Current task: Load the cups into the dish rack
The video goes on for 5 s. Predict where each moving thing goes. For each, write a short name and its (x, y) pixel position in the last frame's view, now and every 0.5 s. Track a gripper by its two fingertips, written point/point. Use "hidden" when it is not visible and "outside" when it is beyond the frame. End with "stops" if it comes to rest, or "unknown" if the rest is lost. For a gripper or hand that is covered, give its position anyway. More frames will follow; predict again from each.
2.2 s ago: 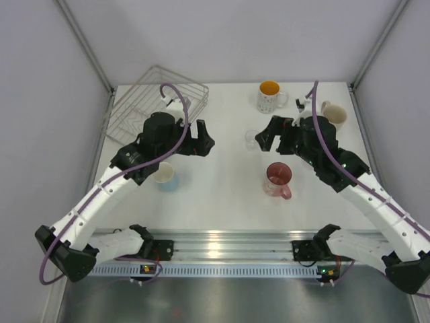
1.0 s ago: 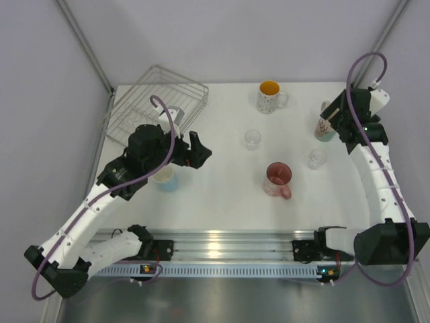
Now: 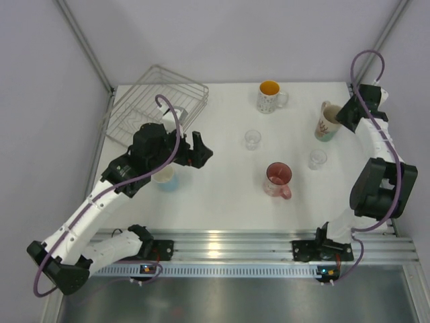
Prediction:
tall cream mug with coral pattern: (329, 122) (325, 122) (322, 124) (313, 113) (296, 104) (273, 118) (263, 123) (255, 129) (253, 130) (251, 127) (251, 115)
robot's left gripper: (190, 146)/(212, 152) (193, 146)/(213, 153) (197, 147)/(217, 153) (219, 134)/(236, 135) (231, 132)/(243, 130) (240, 140)/(244, 128) (242, 146)/(246, 129) (245, 145)/(246, 133) (246, 143)/(245, 135) (246, 140)/(245, 137) (247, 131)/(246, 127)
robot's right gripper: (340, 120)/(349, 126) (339, 123)/(339, 124) (338, 126)/(339, 126) (335, 105)/(336, 106) (311, 96)/(312, 96) (290, 108)/(291, 108) (280, 113)/(281, 112) (270, 121)/(270, 121) (269, 123)/(270, 122) (269, 122)/(270, 121) (264, 131)/(278, 116)

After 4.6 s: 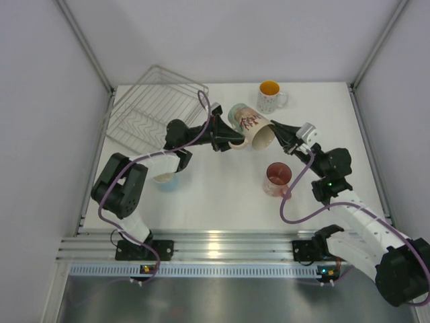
tall cream mug with coral pattern: (251, 127) (251, 112) (240, 106) (207, 93) (174, 79) (158, 74) (155, 79) (157, 85) stops
robot's left gripper: (246, 140)/(245, 137) (244, 126)/(243, 123) (240, 123)/(242, 121) (202, 110)/(206, 109) (173, 93)/(178, 92) (156, 91)/(160, 91) (152, 92)/(155, 91) (155, 100)/(158, 100) (146, 91)/(156, 92) (140, 88)/(151, 89) (143, 89)/(152, 89)
robot's right gripper: (268, 122)/(270, 121) (264, 133)/(280, 117) (267, 140)/(285, 124) (267, 130)/(287, 117) (267, 133)/(286, 123) (267, 137)/(286, 125) (268, 139)/(287, 126) (267, 143)/(285, 130) stops

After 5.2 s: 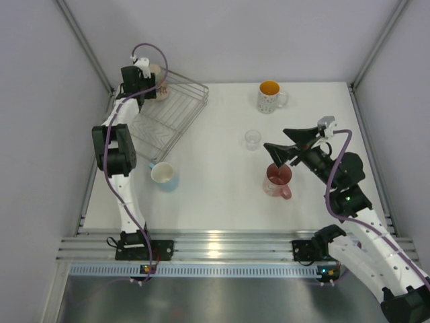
robot's left gripper: (147, 90)/(156, 91) (155, 91)/(163, 91) (164, 90)/(171, 91) (168, 85)/(176, 85) (173, 84)/(180, 85) (166, 91)/(166, 91) (165, 94)/(165, 94) (169, 94)/(169, 94) (168, 98)/(168, 98) (173, 84)/(173, 84) (170, 80)/(170, 80)

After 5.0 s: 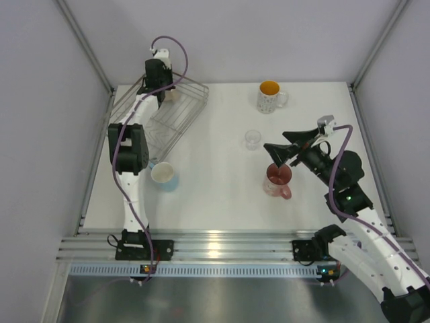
robot's left gripper: (170, 80)/(170, 80) (174, 79)/(178, 79) (180, 91)/(198, 91) (208, 148)/(222, 150) (206, 151)/(219, 153) (203, 147)/(216, 151) (203, 150)/(216, 153) (203, 149)/(216, 152) (204, 148)/(216, 151) (203, 147)/(215, 150) (202, 145)/(214, 147)
robot's right gripper: (265, 143)/(283, 132) (268, 130)/(290, 125) (271, 102)/(288, 97) (280, 90)/(287, 87) (272, 93)/(279, 87) (261, 97)/(267, 89) (259, 103)/(264, 95) (259, 101)/(262, 96) (260, 100)/(262, 97) (258, 100)/(259, 99) (253, 96)/(254, 95)

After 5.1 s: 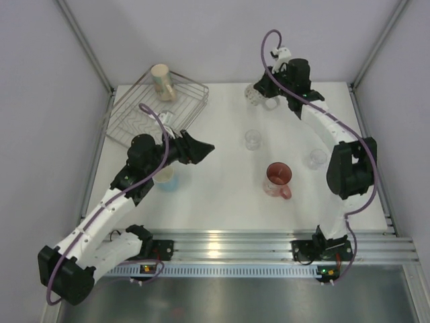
white floral mug with orange interior: (263, 92) (254, 81) (244, 82) (238, 88) (236, 92) (237, 96) (239, 102) (239, 104) (228, 99) (198, 85) (187, 84)
robot's left gripper: (202, 144)/(213, 146) (211, 127)/(222, 131) (223, 118)/(231, 126) (233, 111)/(236, 117) (238, 110)/(237, 113) (240, 114)/(240, 114) (240, 118)/(241, 119) (239, 120)/(240, 120) (228, 111)/(231, 111) (195, 100)/(200, 99) (186, 95)/(190, 94)
robot's right gripper: (254, 87)/(255, 87) (253, 69)/(254, 69) (252, 71)/(253, 72) (249, 75)/(248, 75) (244, 84)/(244, 84) (247, 87)/(247, 87) (250, 99)/(250, 100) (255, 104)/(255, 106) (264, 113)/(266, 114) (280, 117)/(284, 116) (283, 120)/(290, 118)

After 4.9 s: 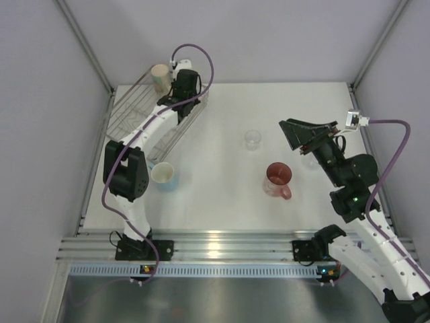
robot's right gripper: (282, 120)/(289, 118) (284, 120)/(294, 118) (286, 121)/(296, 118) (287, 121)/(297, 118) (287, 120)/(298, 117) (289, 120)/(300, 117) (291, 120)/(303, 117) (294, 120)/(306, 117) (295, 121)/(307, 117) (296, 123)/(308, 119) (297, 124)/(309, 120)

